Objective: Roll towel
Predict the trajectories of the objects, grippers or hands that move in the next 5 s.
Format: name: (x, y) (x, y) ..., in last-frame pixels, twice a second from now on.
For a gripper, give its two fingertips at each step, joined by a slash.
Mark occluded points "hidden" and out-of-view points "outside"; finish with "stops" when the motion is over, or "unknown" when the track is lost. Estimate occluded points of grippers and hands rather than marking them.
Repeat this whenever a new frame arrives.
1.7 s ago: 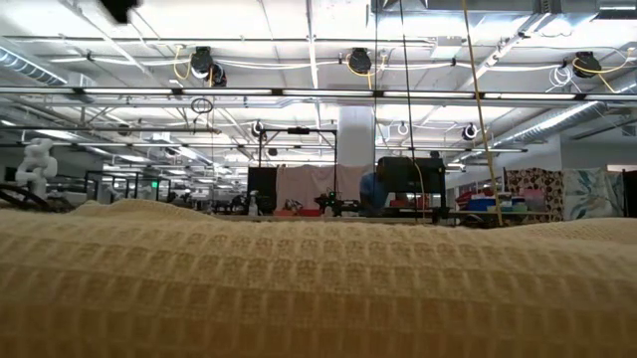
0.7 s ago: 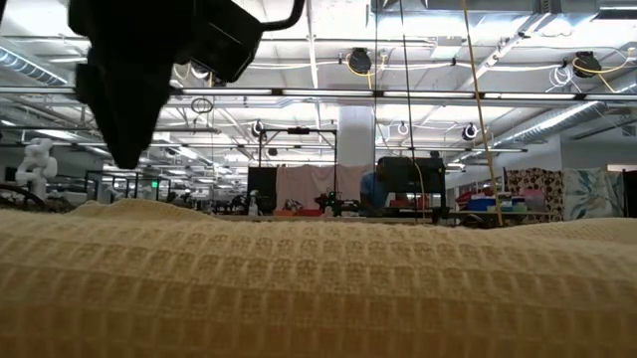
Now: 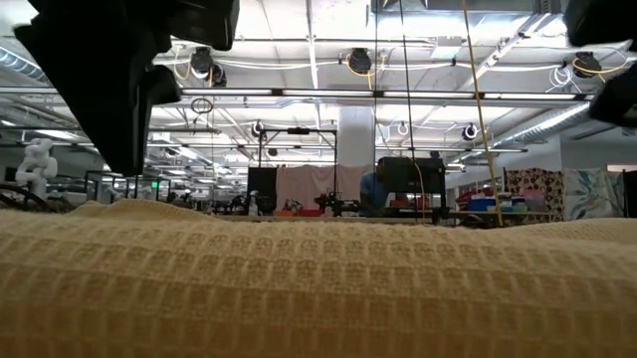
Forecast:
robot's left gripper: (131, 175)/(124, 172) (110, 136)/(109, 136) (102, 133)/(101, 131) (102, 134)/(102, 132) (120, 137)/(120, 136) (104, 82)/(108, 70) (186, 112)/(193, 77) (176, 179)/(147, 157) (153, 202)/(128, 194) (152, 215)/(127, 209) (135, 188)/(134, 188)

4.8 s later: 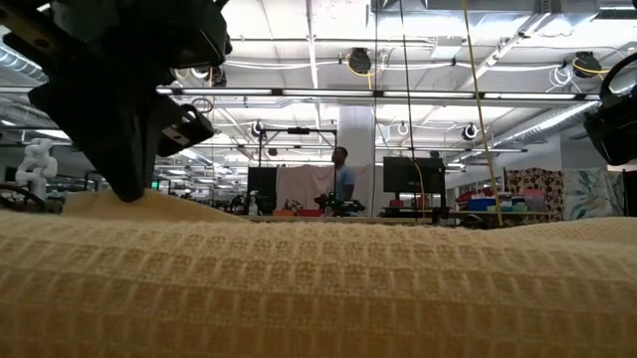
yellow waffle-weave towel: (315, 283) (311, 277) (307, 271) (304, 265) (305, 278) (318, 292) stops
robot's left gripper: (138, 200)/(136, 199) (118, 152)/(118, 152) (109, 160)/(108, 160) (110, 148)/(110, 148) (120, 164)/(117, 162) (97, 132)/(87, 112) (26, 256)/(23, 255) outside outside outside (261, 41)/(259, 38)
robot's right gripper: outside outside outside outside outside outside outside outside outside (597, 76)/(596, 77) (494, 111)/(494, 111)

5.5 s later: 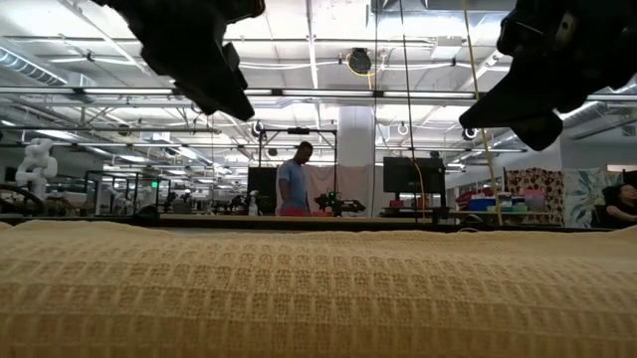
yellow waffle-weave towel: (318, 292) (318, 292) (340, 279) (362, 265) (385, 252) (386, 251) (388, 252) (391, 256) (388, 250) (442, 254) (466, 256)
robot's left gripper: (247, 115)/(246, 113) (145, 71)/(141, 67) outside (180, 256)/(178, 259) (197, 164)/(197, 165) (145, 186)/(143, 187) (179, 216)/(179, 218) (164, 193)/(163, 194) (110, 234)/(109, 235) (198, 219)/(198, 220) (213, 198)/(214, 198)
robot's right gripper: (461, 124)/(461, 124) (458, 132)/(458, 132) (458, 141)/(458, 141) (391, 194)/(390, 194) (382, 72)/(382, 72) (479, 188)/(479, 188) (468, 250)/(468, 250) (441, 266)/(441, 266) (393, 154)/(393, 154) (387, 155)/(387, 155) (377, 185)/(377, 185)

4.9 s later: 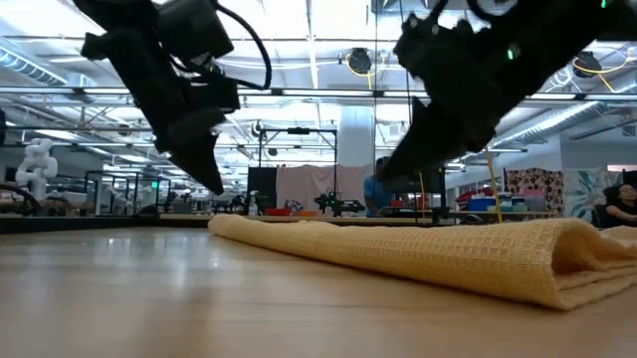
yellow waffle-weave towel: (466, 256) (466, 256) (438, 265) (425, 262) (358, 251) (330, 249) stops
robot's left gripper: (218, 193)/(219, 193) (225, 240)/(225, 241) (276, 197)/(277, 197) (282, 185)/(283, 185) (263, 240)/(264, 240) (282, 180)/(283, 180) (242, 93)/(240, 90) (205, 132)/(158, 124) (204, 171)/(142, 182) (209, 205)/(154, 229) (209, 205)/(155, 230)
robot's right gripper: (381, 178)/(381, 178) (362, 230)/(362, 230) (338, 242)/(338, 242) (335, 150)/(335, 150) (365, 221)/(365, 221) (349, 156)/(349, 156) (513, 132)/(511, 132) (551, 246)/(481, 223) (568, 159)/(482, 163) (440, 141)/(416, 149) (532, 257)/(499, 256)

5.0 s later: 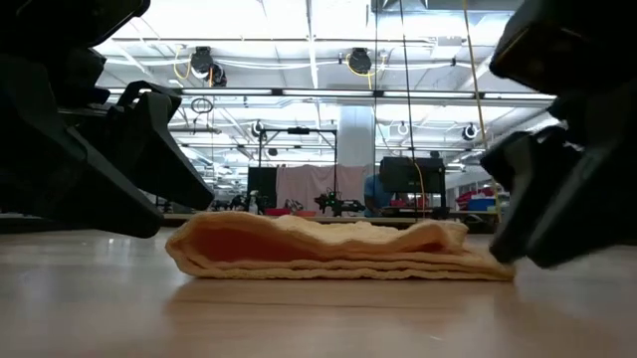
yellow waffle-weave towel: (332, 249) (334, 249) (351, 249) (368, 250) (376, 252) (307, 247) (251, 243) (250, 243) (248, 243) (247, 244) (253, 242)
robot's left gripper: (209, 205)/(155, 230) (211, 201)/(160, 225) (216, 198)/(169, 220) (236, 197)/(202, 216) (283, 227)/(243, 244) (182, 248)/(141, 265) (144, 159)/(96, 166) (160, 202)/(115, 223) (275, 124)/(248, 132) (330, 215)/(309, 240) (325, 266)/(303, 283)
robot's right gripper: (532, 257)/(499, 256) (440, 145)/(423, 160) (514, 198)/(495, 206) (474, 226)/(462, 229) (466, 98)/(454, 115) (490, 166)/(456, 166) (347, 177)/(336, 174) (355, 276)/(338, 257) (380, 193)/(357, 190) (412, 165)/(382, 163) (402, 174)/(379, 176)

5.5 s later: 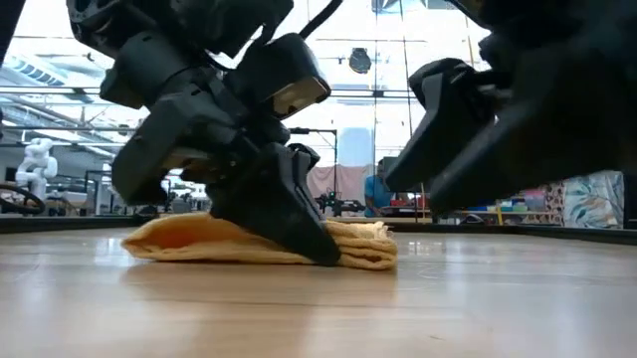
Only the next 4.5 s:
yellow waffle-weave towel: (259, 241) (268, 235) (277, 230) (282, 227) (284, 225) (286, 223) (285, 218) (285, 208) (284, 200) (281, 202)
robot's left gripper: (335, 259)/(334, 260) (357, 234)/(357, 234) (359, 231)/(358, 231) (361, 224)/(361, 223) (349, 222)/(335, 208) (217, 201)/(161, 208) (159, 146)/(107, 135) (125, 190)/(7, 275) (181, 199)/(115, 274) (196, 226)/(139, 290)
robot's right gripper: (430, 208)/(391, 189) (407, 260)/(383, 210) (386, 238)/(373, 209) (381, 238)/(372, 219) (375, 239)/(375, 238) (375, 225)/(375, 225) (365, 200)/(365, 200) (362, 182)/(362, 181) (352, 170)/(352, 170) (351, 171)/(351, 171)

